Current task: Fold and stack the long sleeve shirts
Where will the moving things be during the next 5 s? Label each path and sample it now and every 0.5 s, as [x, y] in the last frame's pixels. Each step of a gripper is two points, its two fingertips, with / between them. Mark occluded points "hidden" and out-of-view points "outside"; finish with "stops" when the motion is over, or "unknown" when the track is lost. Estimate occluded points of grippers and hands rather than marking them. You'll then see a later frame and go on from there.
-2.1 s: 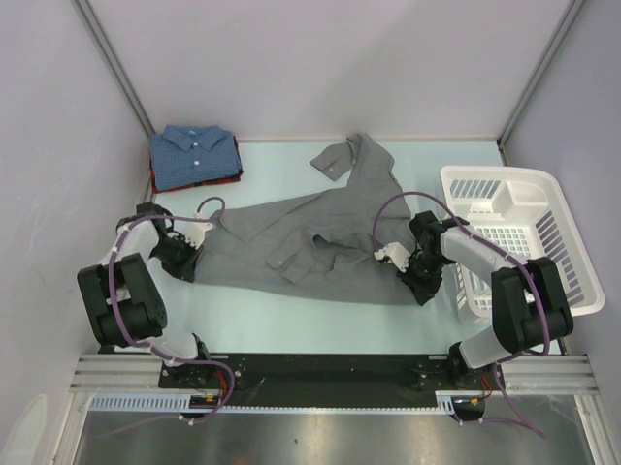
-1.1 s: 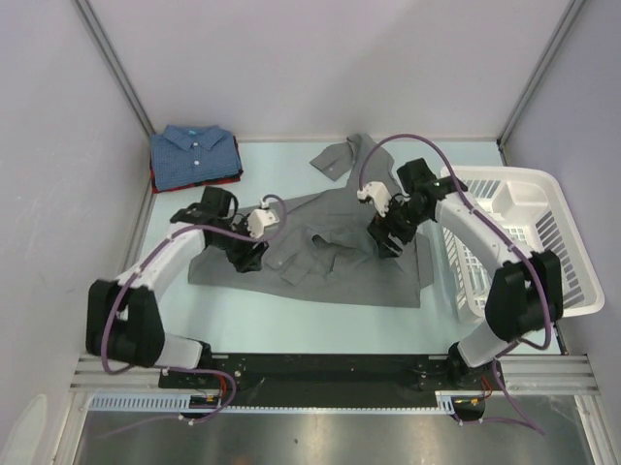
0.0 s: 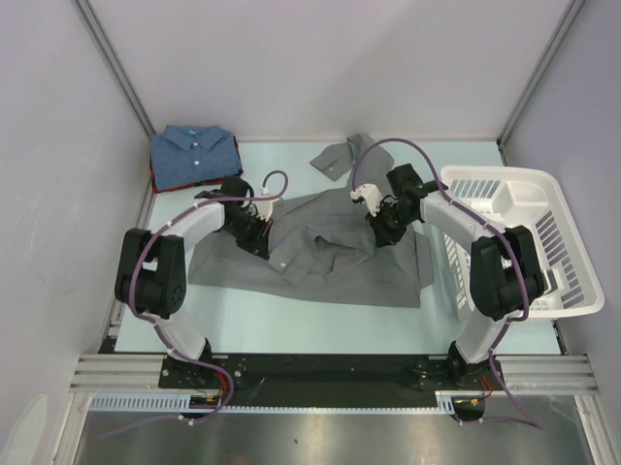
robot's left gripper: [269, 258]/[269, 258] [245, 251]/[245, 251] [231, 240]/[232, 241] [221, 248]/[233, 255] [239, 265]/[240, 265] [229, 255]/[238, 259] [231, 231]/[241, 240] [329, 223]/[327, 241] [338, 235]/[333, 249] [334, 243]/[334, 243] [332, 219]/[330, 231]
robot's right gripper: [378, 245]/[378, 245] [378, 256]/[378, 256] [373, 286]/[378, 273] [377, 278]/[383, 269] [389, 277]/[389, 277] [398, 275]/[398, 275] [385, 268]/[391, 262] [386, 270]/[394, 262] [386, 274]/[394, 268] [391, 272]/[391, 272] [398, 275]/[400, 273]

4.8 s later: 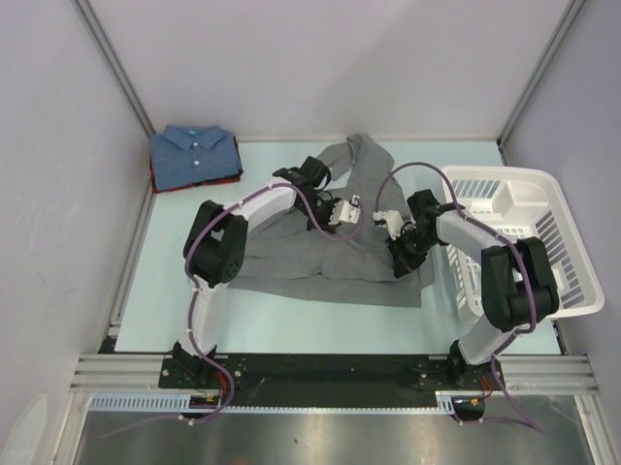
robot's left gripper: [334, 232]/[334, 232] [318, 215]/[318, 231] [226, 241]/[234, 256] [184, 269]/[196, 277] [201, 285]/[205, 286] [204, 289]/[205, 290] [194, 281]/[204, 287] [210, 258]/[218, 267] [218, 269]/[218, 269] [222, 203]/[238, 227] [239, 193]/[255, 212]
robot's right gripper: [396, 275]/[396, 275] [391, 267]/[402, 259] [371, 277]/[376, 270] [388, 286]/[394, 277] [396, 311]/[402, 301] [403, 302]/[403, 302] [407, 316]/[408, 312] [398, 303]/[403, 292] [395, 285]/[401, 274] [390, 221]/[405, 210] [372, 162]/[395, 160]

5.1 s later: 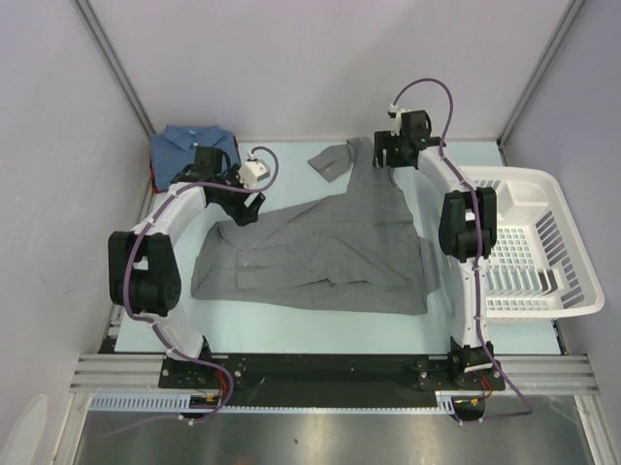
robot's left gripper: [243, 200]/[258, 219] [259, 215]/[270, 234] [252, 217]/[262, 238] [241, 210]/[247, 219] [230, 206]/[235, 213] [246, 220]/[256, 239] [250, 240]/[254, 249] [242, 225]/[242, 225] [229, 204]/[229, 204] [225, 202]/[225, 202] [226, 214]/[226, 214]
robot's right gripper: [374, 165]/[395, 163] [380, 172]/[399, 171] [380, 171]/[398, 171] [380, 172]/[397, 172] [389, 171]/[389, 171] [388, 172]/[388, 172] [386, 170]/[386, 170] [386, 166]/[386, 166] [386, 155]/[386, 155] [396, 171]/[396, 171] [391, 198]/[391, 198]

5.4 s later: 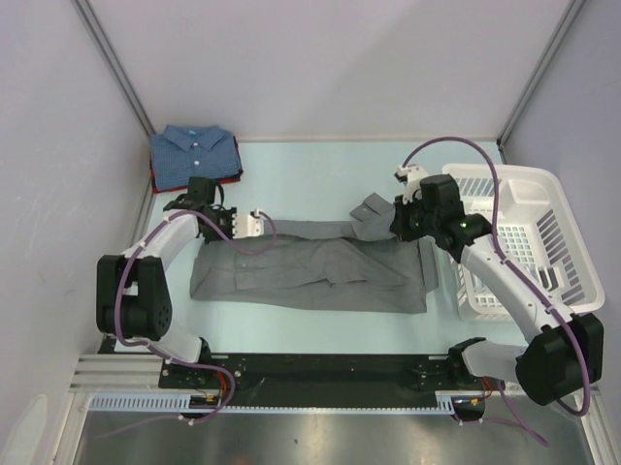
robot's left gripper: [225, 232]/[225, 233] [227, 233]/[227, 250] [228, 192]/[240, 222] [224, 181]/[242, 209] [226, 174]/[245, 202] [222, 171]/[243, 199] [221, 158]/[245, 183] [237, 147]/[260, 176] [311, 169]/[322, 201] [335, 192]/[335, 196] [316, 267]/[316, 267]
robot's right gripper: [391, 228]/[391, 228] [374, 239]/[398, 225] [376, 208]/[398, 202] [380, 213]/[380, 213] [369, 198]/[389, 191] [374, 207]/[390, 202] [384, 200]/[384, 200] [395, 154]/[395, 154] [360, 190]/[360, 190] [346, 194]/[346, 194] [365, 223]/[394, 196]

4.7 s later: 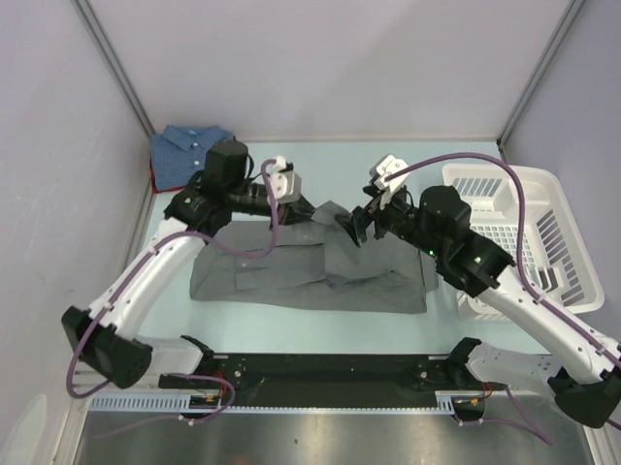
grey long sleeve shirt: [315, 263] [317, 269] [317, 268] [315, 266] [314, 265] [314, 265] [314, 265] [314, 265] [306, 263] [297, 263] [294, 264]
robot's left gripper: [325, 218]/[325, 218] [315, 318]/[315, 318] [353, 316]/[353, 316] [298, 249]/[298, 249] [258, 248]/[258, 248] [231, 243]/[242, 249] [218, 219]/[226, 228] [215, 220]/[220, 226] [206, 232]/[206, 232] [183, 257]/[189, 260] [196, 232]/[204, 241]
robot's right gripper: [336, 215]/[362, 189] [385, 218]/[413, 200] [361, 251]/[367, 248] [364, 244]/[380, 234] [374, 247]/[388, 237] [380, 224]/[391, 215] [390, 227]/[399, 217] [395, 229]/[399, 223] [387, 213]/[388, 212] [353, 180]/[371, 170] [379, 256]/[393, 249]

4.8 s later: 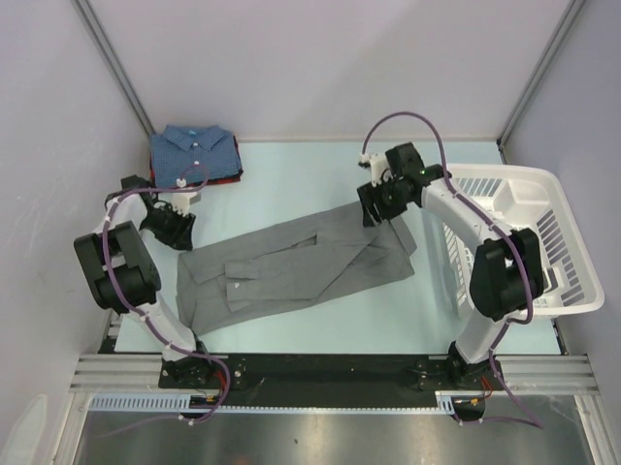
grey long sleeve shirt: [294, 264] [294, 264] [292, 261] [290, 257] [297, 243] [297, 243] [297, 243] [309, 235] [317, 231] stops
robot's left gripper: [183, 242]/[193, 248] [214, 230]/[221, 240] [227, 229]/[234, 240] [216, 230]/[225, 239] [225, 248]/[235, 256] [226, 245]/[236, 253] [225, 249]/[236, 257] [236, 255]/[244, 263] [265, 282]/[267, 285] [285, 304]/[286, 306] [263, 285]/[261, 310]
robot's right gripper: [365, 225]/[380, 217] [390, 264]/[403, 257] [396, 261]/[401, 258] [384, 209]/[385, 209] [368, 170]/[387, 159] [365, 205]/[378, 207] [357, 221]/[364, 224] [371, 200]/[371, 200] [375, 201]/[385, 201] [380, 205]/[393, 202] [362, 311]/[362, 285]

